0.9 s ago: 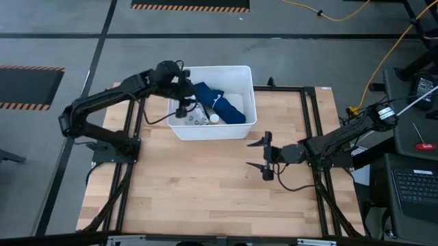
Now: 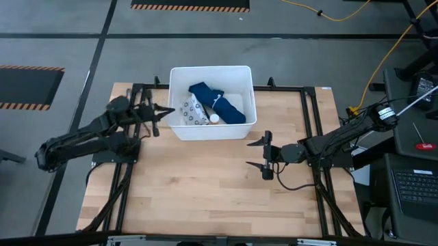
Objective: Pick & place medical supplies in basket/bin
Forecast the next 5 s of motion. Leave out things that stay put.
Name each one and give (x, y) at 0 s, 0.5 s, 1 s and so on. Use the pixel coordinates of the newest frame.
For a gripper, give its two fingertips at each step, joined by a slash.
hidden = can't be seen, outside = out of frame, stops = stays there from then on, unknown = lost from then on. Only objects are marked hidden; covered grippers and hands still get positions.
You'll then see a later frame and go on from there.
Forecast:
robot's left gripper: (176, 109)/(176, 109) (169, 113)/(169, 113) (168, 117)/(168, 117) stops
robot's right gripper: (246, 162)/(247, 146) (246, 162)/(247, 146) (246, 163)/(247, 146) (246, 157)/(247, 145) (269, 144)/(269, 143) (276, 150)/(276, 150) (277, 146)/(277, 146) (278, 153)/(278, 153) (280, 162)/(280, 162) stops

